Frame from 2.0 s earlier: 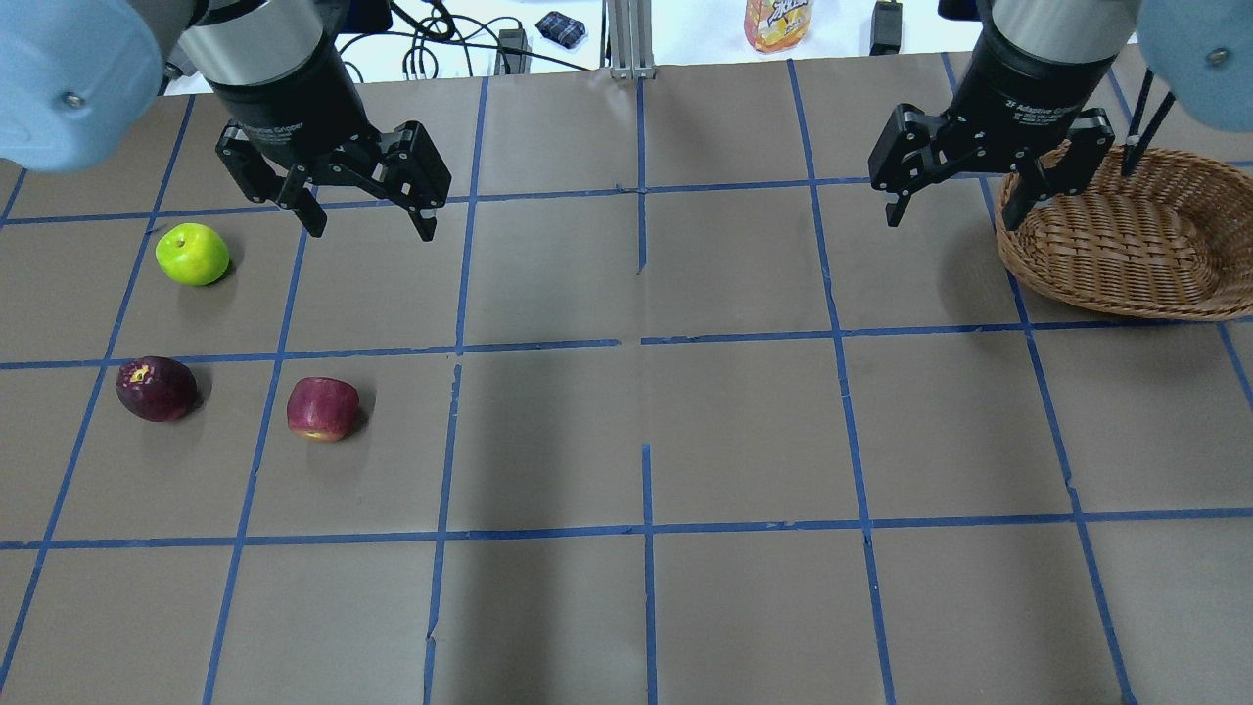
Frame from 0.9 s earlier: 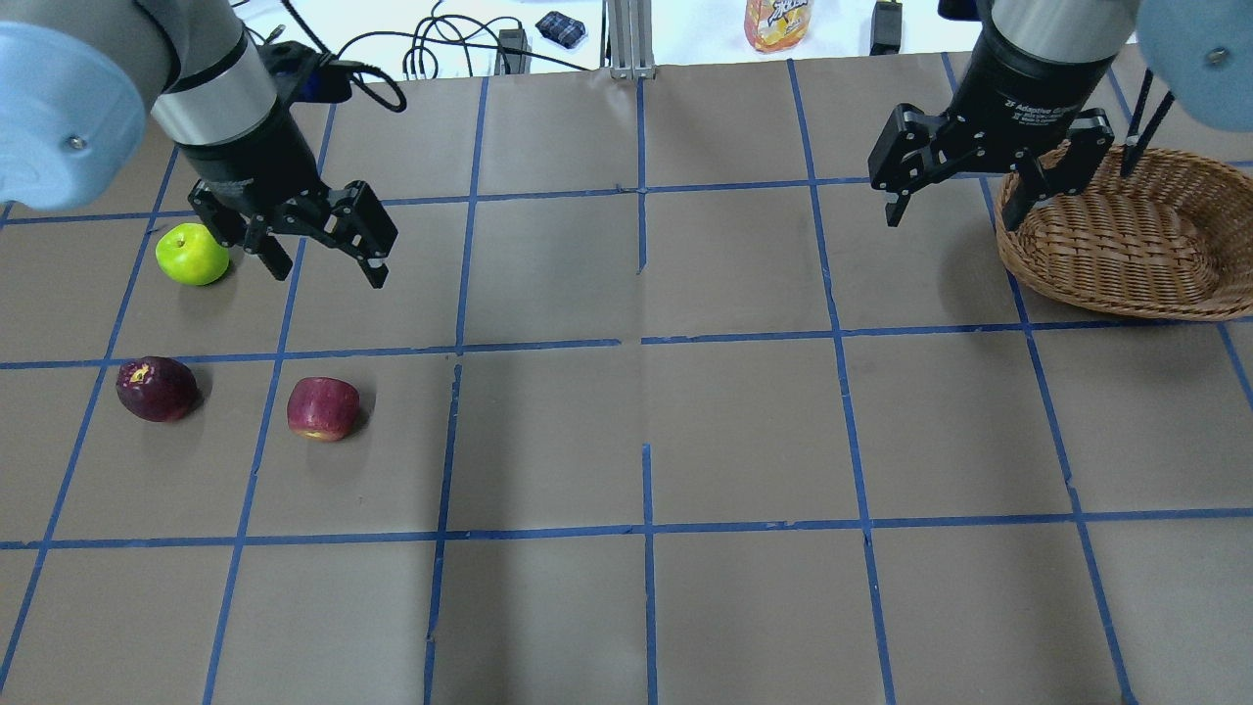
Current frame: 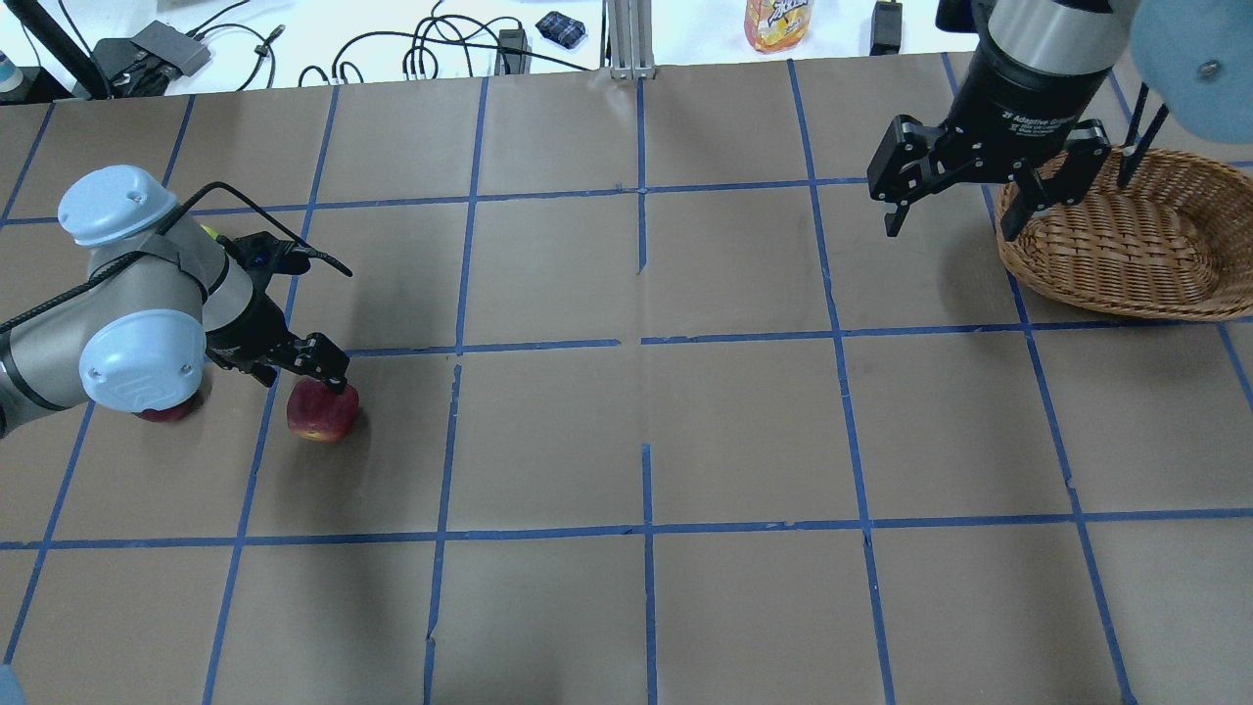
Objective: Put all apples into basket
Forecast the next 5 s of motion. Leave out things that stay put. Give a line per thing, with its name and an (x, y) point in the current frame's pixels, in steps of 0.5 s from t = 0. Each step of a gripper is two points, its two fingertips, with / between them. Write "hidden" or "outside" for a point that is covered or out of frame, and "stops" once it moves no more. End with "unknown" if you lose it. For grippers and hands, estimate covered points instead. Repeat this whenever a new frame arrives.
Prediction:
red apple: (323, 407) (319, 410) (323, 390) (421, 352) (578, 341) (632, 342) (636, 339) stops
robot's left gripper: (276, 380)/(341, 386) (295, 403)/(357, 406) (305, 403)/(358, 406) (393, 351)/(451, 348) (576, 342)/(634, 333) (615, 342)/(674, 339) (614, 327)/(684, 325) (498, 278)/(574, 279) (244, 283)/(321, 291) (121, 338)/(187, 346) (89, 358)/(153, 365)
robot's right gripper: (893, 229)/(1000, 233) (895, 255)/(1002, 259) (906, 261)/(1017, 265) (904, 266)/(1014, 270) (896, 295)/(1002, 298) (898, 291)/(1005, 295) (897, 293)/(1005, 297) (899, 293)/(1008, 297) (864, 263)/(967, 271) (731, 267)/(819, 277) (641, 308)/(718, 315)

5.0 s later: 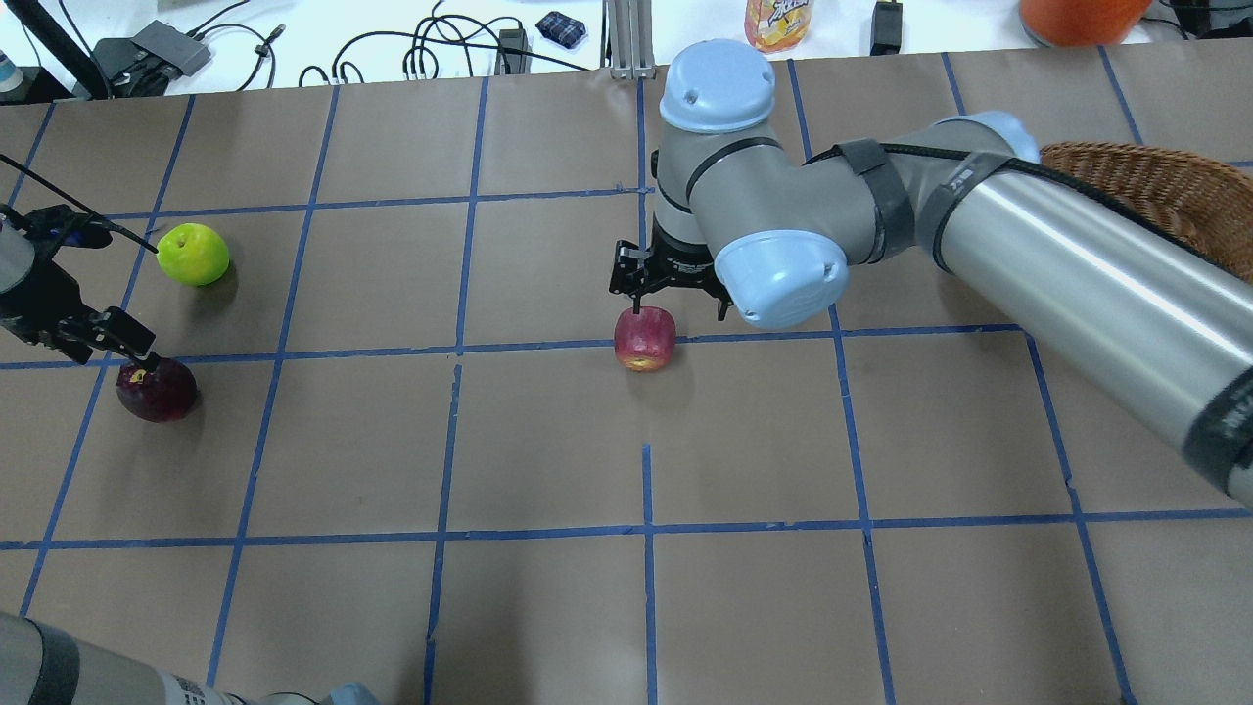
red apple: (644, 339) (644, 339) (644, 339) (675, 323) (779, 269) (883, 215) (1059, 199) (1201, 222) (1234, 240) (1226, 237) (1218, 241)
dark purple apple: (157, 388) (158, 388) (160, 389) (187, 382) (275, 355) (364, 328) (496, 328) (603, 339) (637, 338) (642, 333) (644, 331)
robot's left gripper: (89, 358)/(153, 365) (102, 372)/(162, 378) (120, 385)/(178, 389) (131, 394)/(183, 398) (124, 351)/(180, 356) (271, 318)/(337, 318) (500, 336)/(568, 325) (586, 352)/(646, 337) (616, 353)/(680, 334) (597, 318)/(666, 295) (373, 270)/(450, 261)
robot's right gripper: (642, 308)/(719, 315) (610, 335)/(681, 338) (609, 343)/(680, 347) (611, 339)/(675, 343) (636, 303)/(695, 310) (764, 217)/(833, 229) (1052, 188)/(1130, 191) (1207, 227)/outside (1203, 232)/outside (1199, 224)/outside (1161, 189)/outside

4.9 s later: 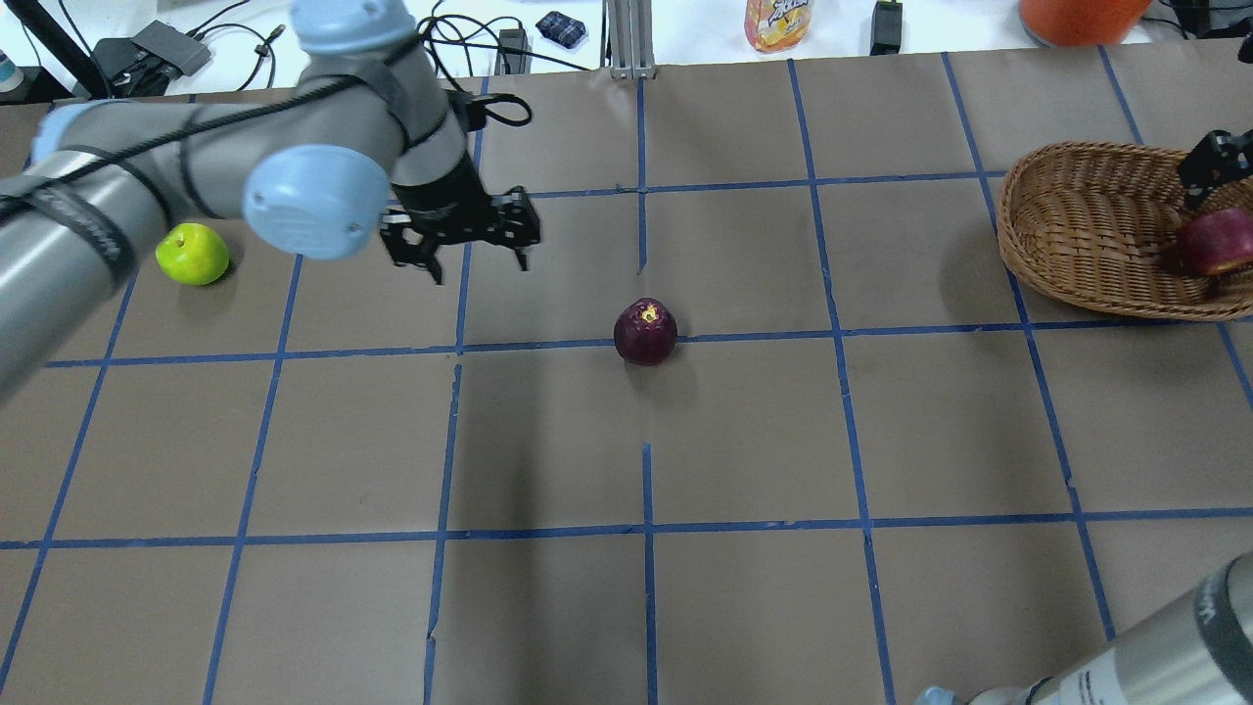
dark purple apple: (644, 331) (644, 331) (644, 331) (644, 331) (644, 331) (644, 331) (644, 332) (644, 321) (681, 264) (871, 193) (1079, 174)
green apple: (192, 253) (192, 253) (192, 253) (192, 253) (194, 254) (197, 255) (201, 237) (238, 239) (311, 276) (421, 299) (553, 298)
robot's left gripper: (455, 279)/(531, 265) (226, 250)/(296, 251) (157, 235)/(221, 242) (136, 243)/(198, 252) (169, 262)/(223, 268) (172, 259)/(226, 265) (171, 244)/(221, 250) (204, 238)/(260, 238) (278, 294)/(341, 284) (389, 314)/(457, 301) (532, 309)/(597, 293)
robot's right gripper: (1193, 203)/outside (985, 168)/(1075, 180) (732, 219)/(811, 244) (632, 282)/(703, 304) (621, 304)/(689, 324) (617, 312)/(684, 332) (616, 324)/(681, 342) (617, 331)/(673, 347) (636, 269)/(697, 288) (827, 177)/(897, 190) (1054, 178)/(1133, 172)

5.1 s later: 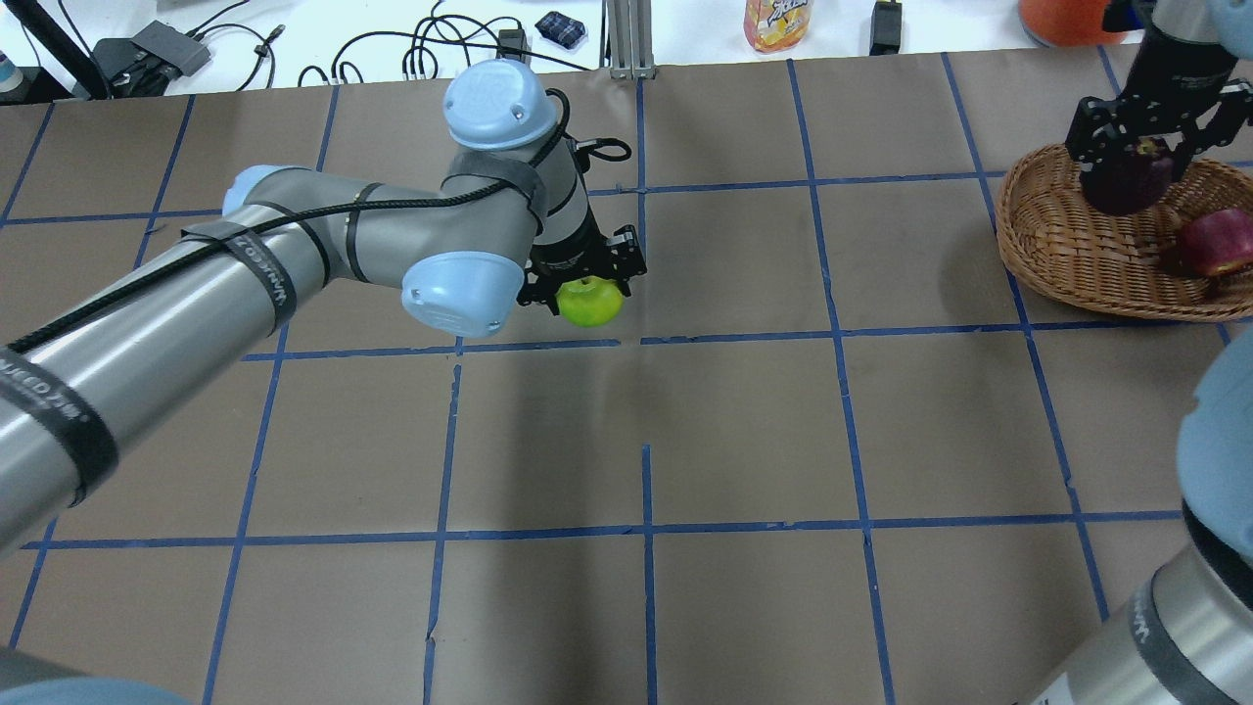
dark purple apple: (1124, 176) (1164, 197) (1166, 212) (1138, 221) (1141, 218) (1141, 217) hidden (1141, 217) stops
green apple: (589, 296) (641, 301) stops
robot's left gripper: (558, 306)/(622, 290) (614, 310)/(673, 296) (608, 305)/(675, 291) (563, 242)/(640, 233) (406, 198)/(496, 199) (331, 189)/(425, 190) (316, 196)/(412, 198) (303, 209)/(401, 211) stops
robot's right gripper: (1089, 183)/(1167, 176) (1137, 205)/(1209, 197) (1134, 215)/(1203, 210) (1110, 204)/(1186, 204) (1077, 174)/(1157, 172) (849, 155)/(928, 161) (669, 208)/(738, 227) (607, 263)/(671, 285) (604, 274)/(667, 295) (616, 280)/(682, 298) (615, 294)/(680, 309)

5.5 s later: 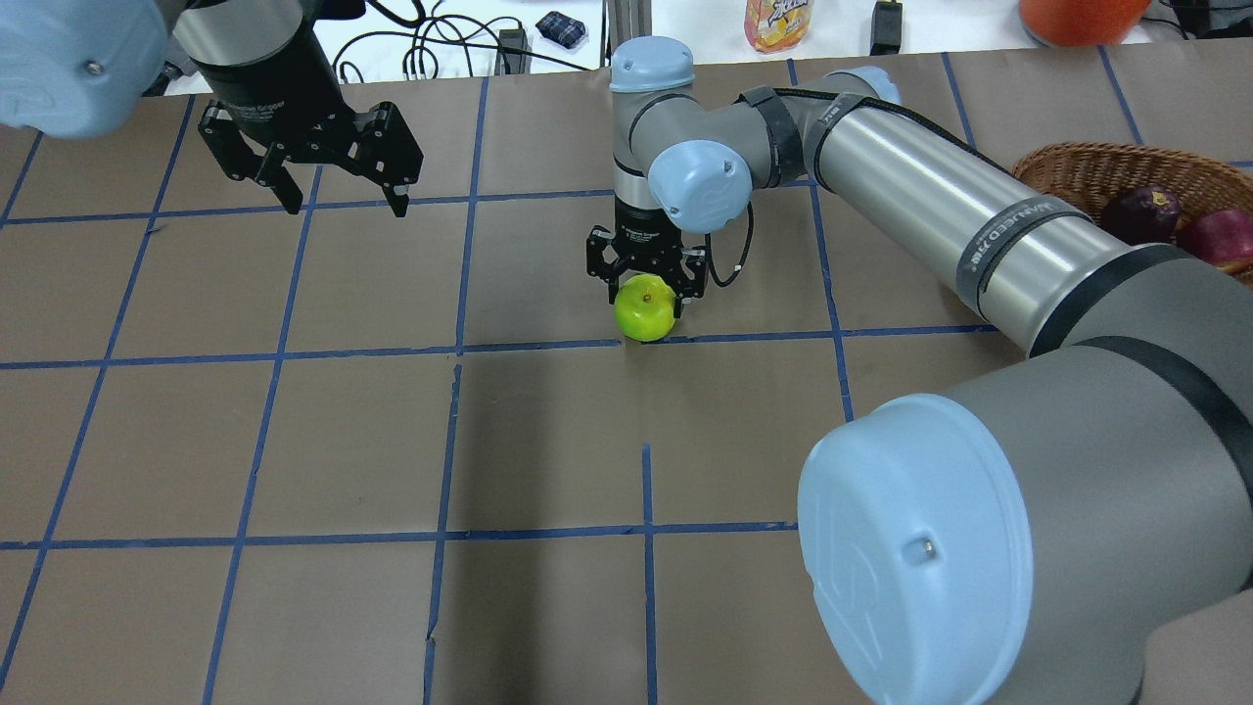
green apple: (646, 307) (691, 259) (895, 171) (1085, 165) (1107, 185) (1094, 203) (1074, 218) stops
robot's right gripper: (617, 301)/(678, 315) (635, 254)/(695, 270) (851, 158)/(925, 171) (1045, 160)/(1121, 162) (1075, 183)/(1145, 186) (1060, 202)/(1127, 206) (1074, 175)/(1154, 179) (1105, 130)/(1210, 133) (935, 157)/(1054, 161) (875, 246)/(984, 257) (875, 260)/(981, 270)

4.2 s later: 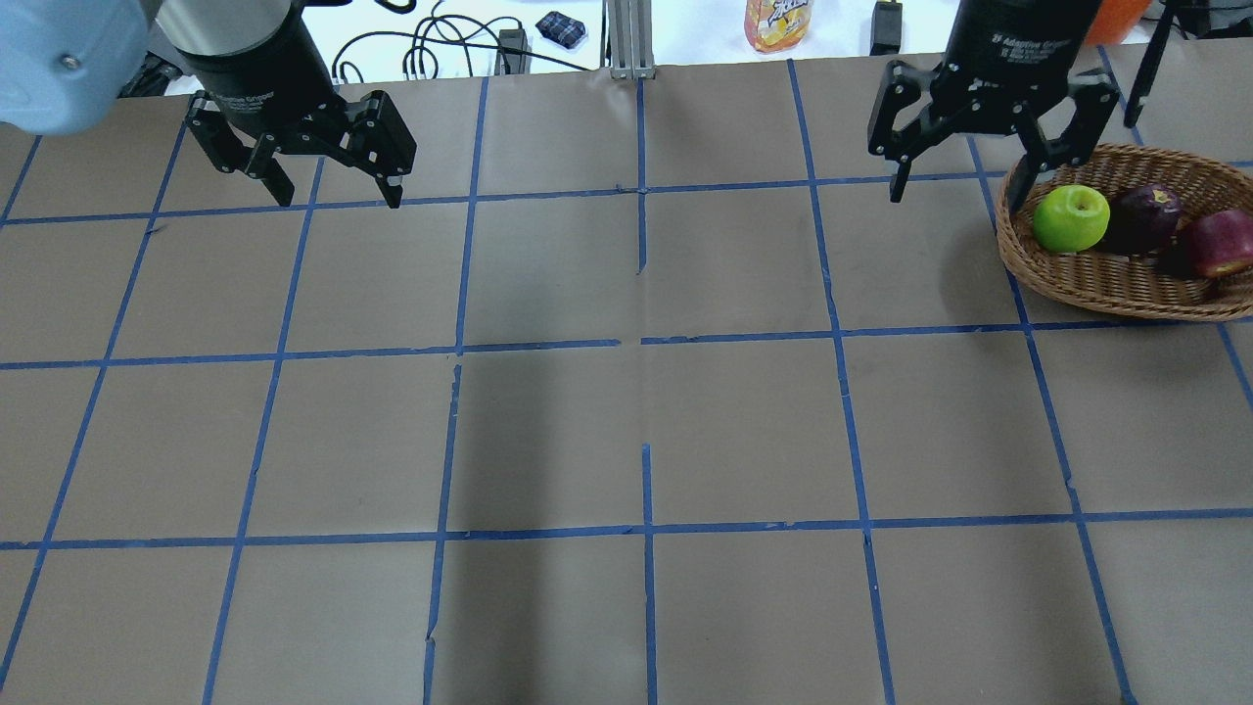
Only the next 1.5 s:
robot's right gripper: (898, 194)/(1012, 201) (874, 257)/(981, 269) (875, 258)/(982, 268) (889, 257)/(998, 270)

